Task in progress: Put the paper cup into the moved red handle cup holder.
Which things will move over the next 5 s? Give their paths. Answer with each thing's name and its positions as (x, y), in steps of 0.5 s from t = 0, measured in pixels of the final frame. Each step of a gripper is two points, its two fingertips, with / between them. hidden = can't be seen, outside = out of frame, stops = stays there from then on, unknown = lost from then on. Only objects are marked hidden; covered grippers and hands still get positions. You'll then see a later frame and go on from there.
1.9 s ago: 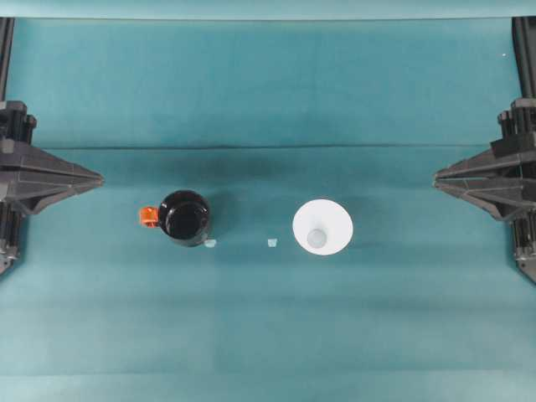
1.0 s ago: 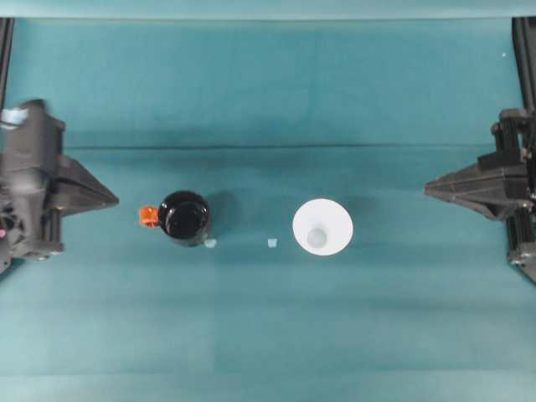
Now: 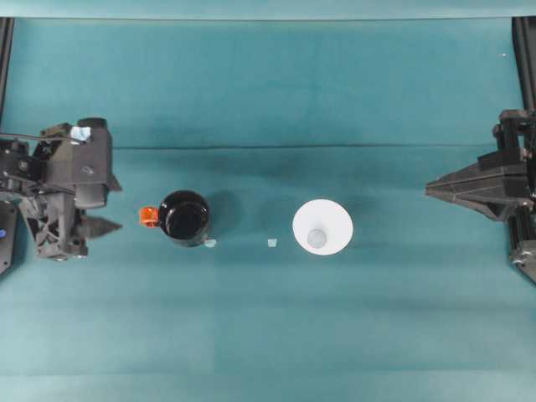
black cup holder with red handle: (182, 218) (182, 218) (182, 218) (182, 218) (182, 218) (182, 218) (182, 215) (183, 212) (188, 190) (196, 189) (214, 198)
left gripper: (122, 189)/(122, 226) (136, 193)/(135, 229) (149, 196)/(148, 232) (159, 200)/(158, 234) (158, 203)/(158, 231) (158, 207)/(157, 228) (157, 210)/(157, 222) (157, 210)/(157, 219) (157, 192)/(156, 201) (164, 191)/(163, 199) (183, 199)/(182, 207)

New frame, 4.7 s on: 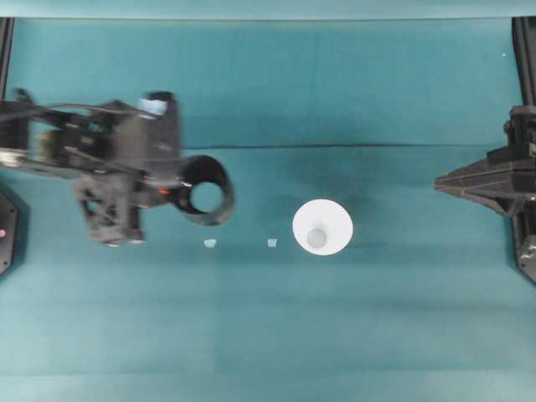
black cup holder with red handle: (199, 190) (222, 203) (245, 216) (268, 229) stops
left gripper: (167, 192)/(167, 200) (192, 203)/(191, 211) (217, 214)/(216, 223) (241, 225)/(240, 234) (235, 225)/(234, 234) (234, 225)/(233, 234) (235, 221)/(233, 238) (236, 217)/(233, 243) (236, 213)/(232, 248) (219, 203)/(215, 243) (193, 192)/(189, 238)
right gripper: (435, 182)/(434, 187) (435, 181)/(434, 186) (435, 181)/(434, 185) (435, 180)/(435, 184) (435, 180)/(435, 184) (435, 180)/(435, 184) (435, 180)/(435, 184) (435, 180)/(435, 184) (435, 180)/(435, 184) (437, 178)/(437, 182) (442, 173)/(442, 178)

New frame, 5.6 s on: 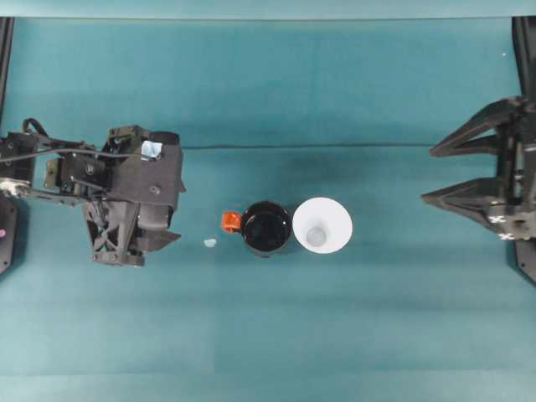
white paper cup: (322, 225) (322, 225) (322, 225) (322, 225) (323, 225) (325, 227) (336, 223) (346, 204) (324, 191) (275, 200) (265, 211)
right gripper: (430, 152)/(421, 198) (380, 159)/(365, 201) (354, 177)/(336, 213) (340, 195)/(320, 225) (336, 205)/(323, 226) (334, 213)/(328, 225) (343, 210)/(339, 218) (353, 192)/(349, 199) (335, 180)/(331, 188) (280, 190)/(276, 198) (269, 201)/(264, 209)

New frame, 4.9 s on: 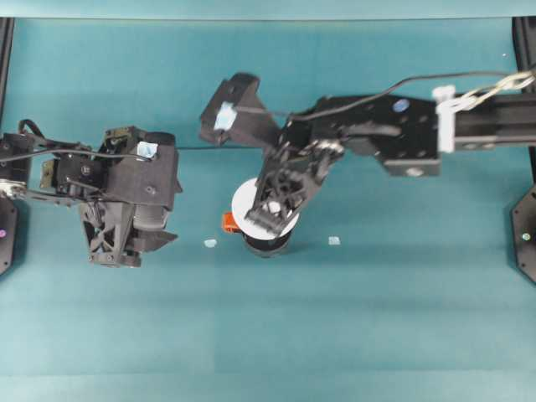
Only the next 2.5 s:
white paper cup: (265, 209) (265, 225) stops
right gripper: (269, 199)/(265, 206) (267, 214)/(263, 221) (268, 212)/(262, 223) (271, 202)/(251, 226) (271, 197)/(248, 226) (292, 178)/(272, 213)

